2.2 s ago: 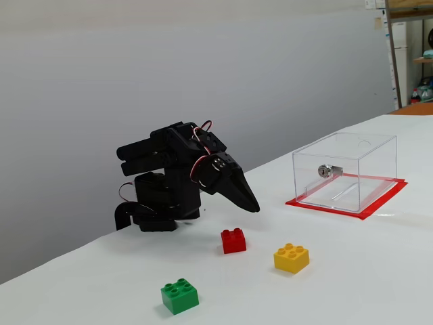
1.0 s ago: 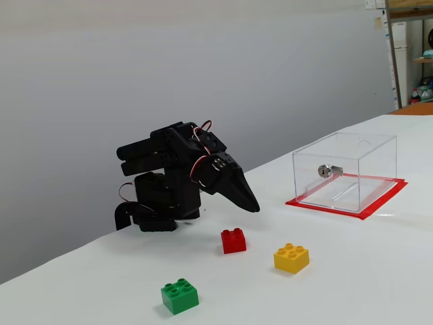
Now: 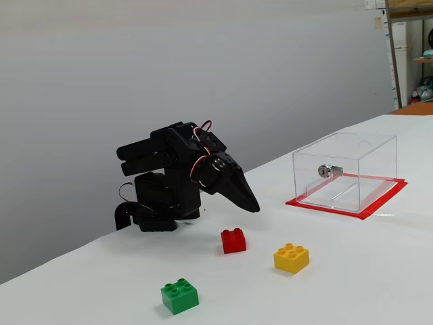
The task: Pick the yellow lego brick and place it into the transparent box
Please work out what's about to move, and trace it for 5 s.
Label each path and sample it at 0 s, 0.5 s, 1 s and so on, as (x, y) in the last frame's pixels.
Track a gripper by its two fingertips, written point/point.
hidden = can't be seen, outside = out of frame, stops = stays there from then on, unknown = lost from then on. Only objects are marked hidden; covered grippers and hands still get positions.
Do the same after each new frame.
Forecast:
gripper: (252, 223)/(252, 223) (252, 223)/(252, 223) (255, 215)/(255, 215) (258, 180)/(253, 181) (246, 173)/(235, 176) (250, 195)/(230, 200) (273, 209)/(248, 223) (289, 219)/(265, 235) (298, 239)/(276, 257) (293, 252)/(272, 272) (298, 255)/(277, 275)

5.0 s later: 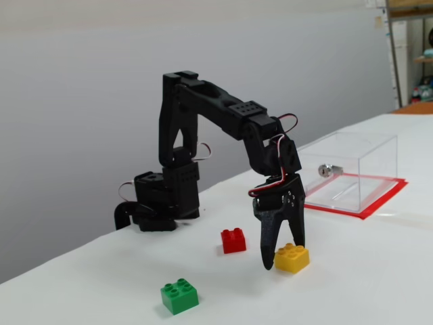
yellow lego brick: (292, 258) (294, 257) (299, 248) (326, 157) (337, 123) (343, 109) (344, 105) (345, 122) (352, 192) stops
gripper: (298, 255)/(277, 275) (298, 261)/(289, 269) (299, 259)/(292, 266) (334, 161)/(332, 163) (333, 114)/(337, 114) (339, 113)/(345, 112) (341, 110)/(348, 110) (342, 110)/(349, 109) (342, 110)/(353, 109) (344, 110)/(355, 109) (332, 99)/(332, 99)

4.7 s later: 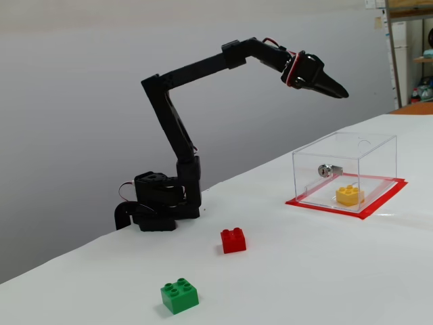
gripper: (344, 98)/(348, 97) (318, 111)/(318, 111) (287, 163)/(287, 164) (277, 191)/(277, 191) (272, 192)/(272, 192) (273, 202)/(273, 202) (266, 209)/(266, 209) (261, 215)/(261, 215) (257, 218)/(257, 218) (254, 221)/(254, 222) (254, 221)/(254, 221)

